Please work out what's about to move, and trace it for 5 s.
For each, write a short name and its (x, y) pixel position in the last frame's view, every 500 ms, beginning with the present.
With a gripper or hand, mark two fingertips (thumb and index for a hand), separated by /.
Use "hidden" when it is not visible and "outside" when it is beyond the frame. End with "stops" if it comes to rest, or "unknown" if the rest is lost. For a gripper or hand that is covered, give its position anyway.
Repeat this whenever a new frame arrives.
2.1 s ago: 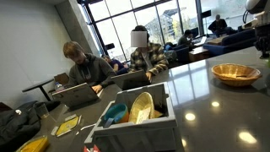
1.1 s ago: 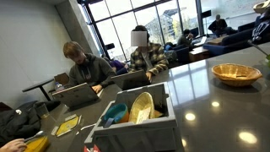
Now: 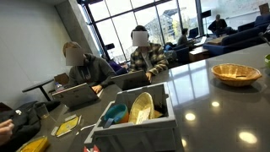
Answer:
metal fork: (266, 41) (266, 45) (265, 46) (260, 51) (264, 52) hidden hidden (261, 41) (263, 44) (258, 46) (263, 46)
metal spoon: hidden hidden hidden hidden hidden hidden hidden (29, 133) (26, 134) (13, 125) hidden
robot gripper: (261, 35)/(263, 37) (261, 40)/(263, 42) (260, 41)/(262, 43) (253, 45)/(256, 47) (258, 48)/(261, 50) outside outside (255, 37)/(257, 39) (258, 39)/(260, 42) (252, 37)/(254, 40) (258, 37)/(260, 40)
diner's right hand: (11, 120)/(13, 125) (3, 110)/(8, 115) (22, 120)/(27, 125) (36, 126)/(42, 130) (39, 125)/(45, 129) (25, 108)/(29, 112) (0, 81)/(2, 85) (28, 131)/(33, 134) (24, 133)/(30, 135) (9, 119)/(16, 125) outside

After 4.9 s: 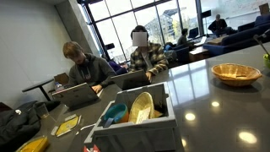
metal fork: (262, 46) (268, 44) hidden (267, 39) (260, 47) (265, 47) (268, 44) hidden (265, 49) (266, 48) hidden
metal spoon: hidden hidden hidden hidden hidden (18, 138) (21, 145) (26, 141) (24, 144) (15, 144) (14, 146)
robot gripper: (256, 37)/(259, 40) (265, 40)/(267, 42) outside (264, 36)/(266, 38) (254, 38)/(257, 41) (261, 41)/(263, 43) (267, 41)/(268, 43) outside (260, 43)/(262, 45) (262, 42)/(265, 45) outside
diner's right hand: outside (17, 149)/(27, 141) outside outside (7, 114)/(14, 121) (11, 130)/(16, 135) (17, 135)/(22, 140) (21, 131)/(25, 137) (20, 132)/(23, 138) (12, 133)/(16, 138) (8, 134)/(13, 139)

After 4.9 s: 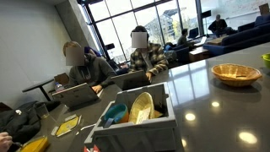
metal fork: hidden hidden hidden (265, 52) (268, 47) (266, 46) (264, 49) (266, 47) hidden hidden hidden
metal spoon: (13, 146) (21, 146) (27, 144) (25, 146) (32, 143) (38, 138) (40, 126) hidden hidden (4, 68) hidden
robot gripper: outside outside outside (259, 46)/(262, 49) outside (261, 41)/(263, 43) (259, 43)/(261, 46) (260, 41)/(263, 44) outside outside outside
diner's right hand: (7, 134)/(11, 139) (15, 136)/(20, 142) (22, 131)/(26, 138) (20, 133)/(24, 139) (30, 130)/(34, 137) (38, 131)/(42, 136) (39, 124)/(44, 127) (17, 91)/(21, 96) (2, 70)/(7, 77) (4, 72)/(8, 78) (1, 79)/(4, 82)
diner's left hand: outside outside outside outside outside outside outside outside (3, 149)/(13, 149) (1, 148)/(9, 149) (0, 147)/(4, 149)

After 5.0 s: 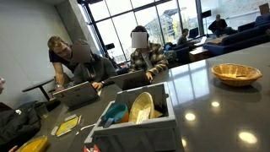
diner's left hand: (0, 147)/(4, 149) (0, 147)/(4, 149) (0, 147)/(4, 149) (0, 147)/(4, 149) (0, 147)/(4, 149) (0, 147)/(4, 149) (0, 147)/(4, 149) (0, 147)/(5, 149) (1, 146)/(6, 148) (5, 142)/(10, 144) (9, 138)/(15, 140)

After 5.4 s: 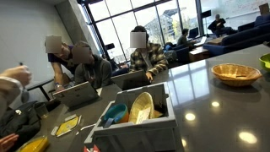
metal fork: hidden (265, 48) (262, 50) (258, 53) (262, 50) (260, 46) (257, 43) (261, 41) (260, 41) (258, 41) (261, 41)
yellow container lid: (67, 125) (67, 125) hidden hidden hidden hidden (34, 145) stops
metal spoon: (24, 84) (69, 106) (59, 108) (26, 101) (50, 125) (54, 131) (45, 136) (44, 137) (47, 131) (49, 129) (47, 135)
robot gripper: outside (258, 43)/(261, 45) (255, 44)/(258, 47) (251, 47)/(254, 49) (256, 43)/(259, 45) (253, 37)/(255, 40) (250, 30)/(253, 33) (256, 28)/(258, 31) (256, 29)/(258, 32) (255, 29)/(257, 33) (258, 32)/(260, 35)
diner's right hand: (24, 68)/(31, 76) (66, 104)/(72, 103) (55, 110)/(61, 109) (22, 103)/(28, 107) (43, 128)/(49, 131) (48, 133)/(53, 138) (40, 131)/(44, 134) (42, 132)/(47, 136) (44, 127)/(48, 130) (43, 125)/(48, 128) (43, 128)/(47, 133)

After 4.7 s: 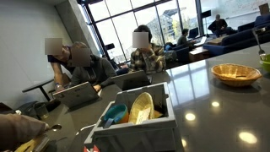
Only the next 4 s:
metal fork: (258, 41) (263, 41) (267, 40) (268, 38) hidden hidden hidden (253, 42) (241, 49)
metal spoon: (49, 129) (46, 138) (44, 145) (46, 146) hidden hidden hidden hidden hidden
robot gripper: (255, 30)/(257, 33) (259, 33)/(261, 36) (263, 35)/(266, 38) (267, 35)/(268, 37) outside outside outside (242, 32)/(247, 34) (237, 30)/(246, 33)
diner's right hand: (43, 125)/(48, 128) (43, 130)/(47, 135) (44, 134)/(47, 141) (40, 135)/(45, 143) (29, 136)/(35, 142) outside outside outside outside

